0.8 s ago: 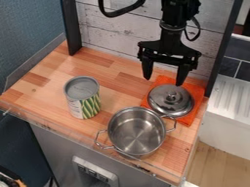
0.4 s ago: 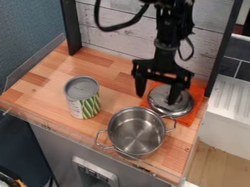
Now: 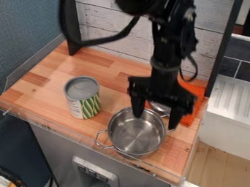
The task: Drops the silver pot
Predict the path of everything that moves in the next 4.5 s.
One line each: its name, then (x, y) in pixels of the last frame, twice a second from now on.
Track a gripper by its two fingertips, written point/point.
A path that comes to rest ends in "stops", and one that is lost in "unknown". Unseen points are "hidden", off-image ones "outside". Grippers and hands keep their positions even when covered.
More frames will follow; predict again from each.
silver pot: (136, 133) (136, 133) (136, 132) (135, 130) (124, 85) (101, 56) (79, 62) (76, 65) stops
black robot gripper: (138, 117)/(171, 130) (143, 145)/(173, 159) (150, 148)/(165, 156) (155, 141)/(163, 146) (145, 88)/(152, 91) (120, 55)/(126, 57) (99, 62)/(105, 64) (95, 64)/(100, 66) (92, 64)/(97, 67) (89, 65)/(101, 66)

